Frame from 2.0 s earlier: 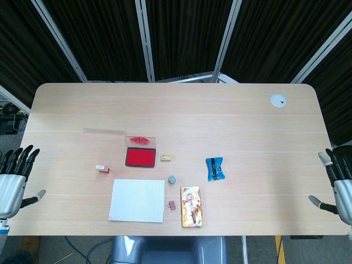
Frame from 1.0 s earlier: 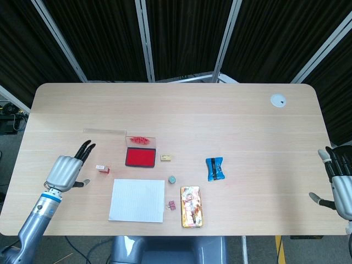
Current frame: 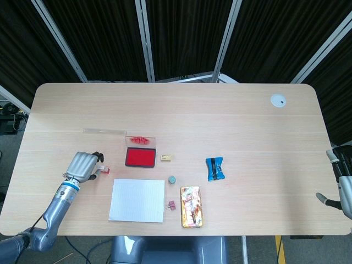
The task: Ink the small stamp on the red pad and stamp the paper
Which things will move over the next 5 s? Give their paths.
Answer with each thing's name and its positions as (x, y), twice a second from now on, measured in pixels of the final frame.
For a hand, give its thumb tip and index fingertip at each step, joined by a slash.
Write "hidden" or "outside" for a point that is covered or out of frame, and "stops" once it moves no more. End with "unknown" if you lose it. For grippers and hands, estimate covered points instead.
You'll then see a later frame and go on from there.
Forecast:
small stamp with white label: (103, 169) (103, 169) (103, 169) (104, 168) (111, 162) (133, 152) (138, 154) stops
left robot hand: (100, 170)/(102, 161) (103, 171)/(105, 162) (103, 171)/(105, 163) (103, 170)/(104, 164) (111, 165)/(112, 157) (134, 155)/(136, 147) (140, 156)/(141, 148) stops
right robot hand: (317, 195)/(328, 151) (318, 195)/(329, 151) (319, 194)/(330, 151) (320, 194)/(331, 151) (320, 193)/(332, 151) (323, 193)/(337, 150) (326, 191)/(339, 150) stops

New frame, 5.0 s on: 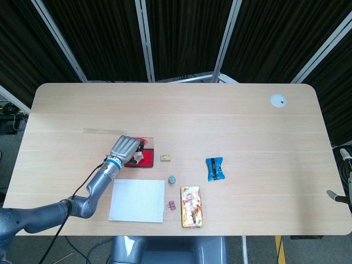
small stamp with white label: (138, 156) (144, 160) (146, 182) (151, 186) (151, 184) (151, 186) (151, 186) (151, 186) (151, 186) (150, 183) (133, 169)
left robot hand: (139, 158)/(141, 151) (145, 161)/(147, 153) (147, 185)/(151, 177) (152, 189)/(156, 181) (153, 187)/(156, 179) (153, 188)/(156, 181) (153, 189)/(156, 182) (153, 189)/(156, 182) (152, 189)/(155, 183) (151, 186)/(154, 178) (135, 172)/(137, 164)

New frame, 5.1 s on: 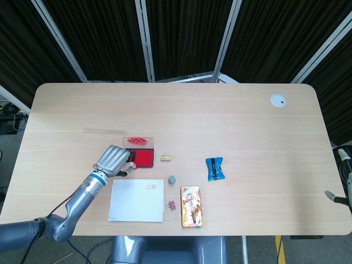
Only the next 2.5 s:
small stamp with white label: (129, 166) (112, 165) (111, 169) (112, 171) (112, 173) (111, 176)
left robot hand: (131, 169)/(133, 161) (113, 168)/(115, 159) (112, 170)/(113, 163) (111, 170)/(115, 162) (112, 175)/(116, 165) (111, 178)/(115, 167)

